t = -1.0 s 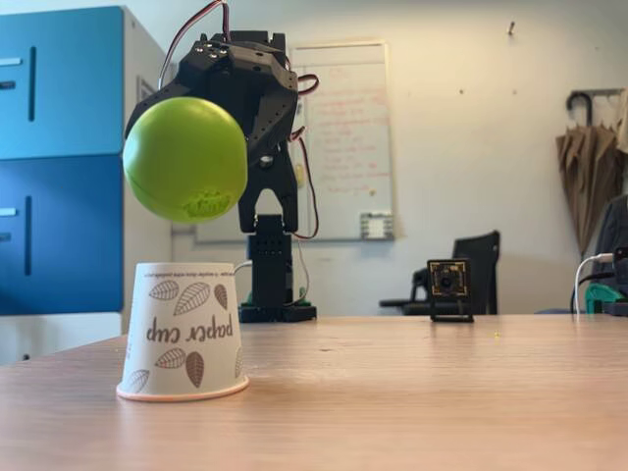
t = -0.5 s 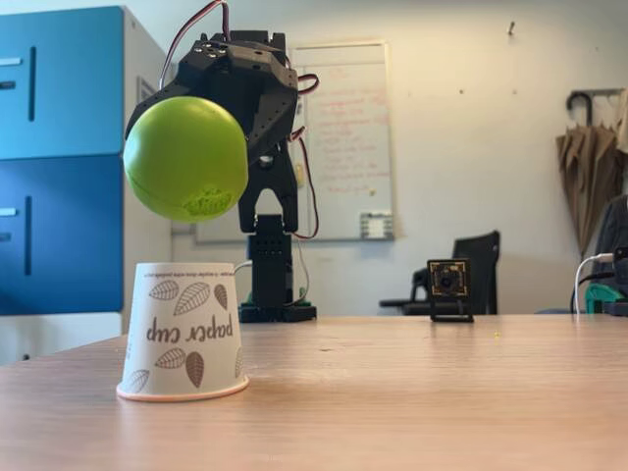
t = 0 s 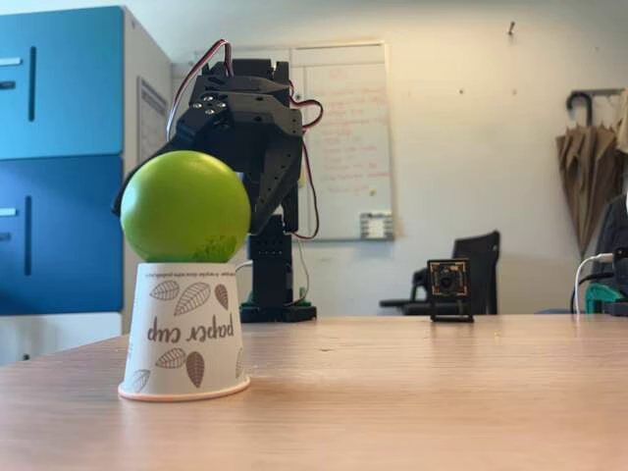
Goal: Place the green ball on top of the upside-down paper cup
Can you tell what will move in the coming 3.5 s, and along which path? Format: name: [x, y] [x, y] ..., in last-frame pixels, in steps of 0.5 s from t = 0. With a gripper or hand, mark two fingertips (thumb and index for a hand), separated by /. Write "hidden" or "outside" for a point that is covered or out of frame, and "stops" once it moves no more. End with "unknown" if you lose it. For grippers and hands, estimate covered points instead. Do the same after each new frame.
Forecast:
human hand: outside outside [626, 176]/[617, 190] [625, 197]/[611, 208] [623, 172]/[598, 169] outside outside outside
gripper: [201, 48]/[116, 43] [212, 168]/[212, 168] [251, 309]/[251, 309] [260, 327]/[260, 327] stops

